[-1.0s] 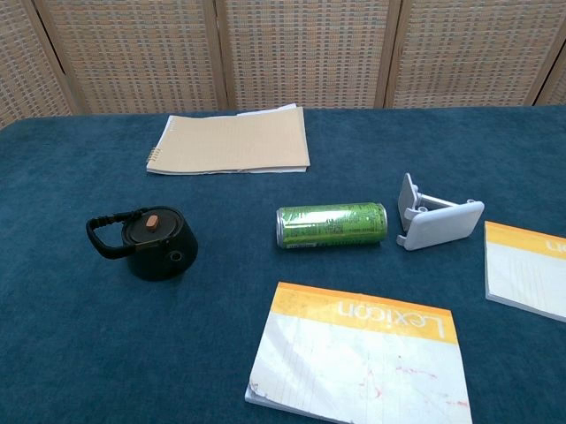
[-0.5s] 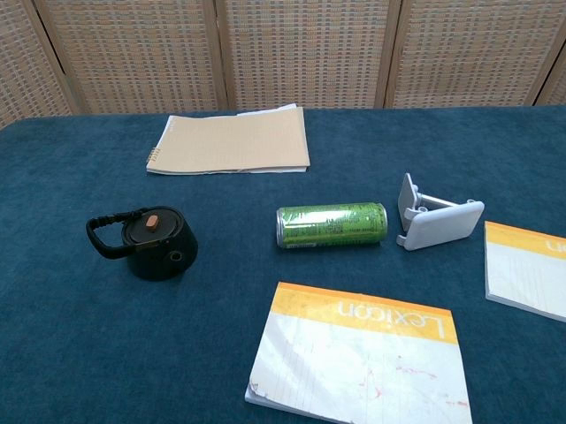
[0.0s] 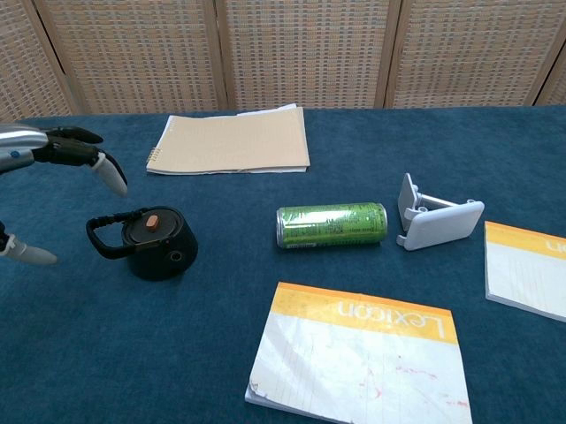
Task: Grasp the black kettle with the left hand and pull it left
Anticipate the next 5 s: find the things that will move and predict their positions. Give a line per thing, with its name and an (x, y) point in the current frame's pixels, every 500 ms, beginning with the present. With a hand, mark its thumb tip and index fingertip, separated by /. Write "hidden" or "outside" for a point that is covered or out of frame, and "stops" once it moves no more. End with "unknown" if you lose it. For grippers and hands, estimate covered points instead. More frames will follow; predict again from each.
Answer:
black kettle: (154, 242) (154, 242) (154, 242) (153, 243) (149, 249) (149, 249) (137, 252) (105, 264) (80, 273) (67, 271) (45, 264)
five-fingered robot hand: (55, 260)/(123, 193) (60, 283)/(119, 226) (56, 295)/(114, 248) (58, 295)/(113, 251) (58, 302)/(100, 264) (56, 310)/(91, 278) (57, 307)/(63, 266) (58, 292)/(22, 235) (62, 267)/(5, 218) (62, 215)/(0, 206) (54, 181)/(0, 198)

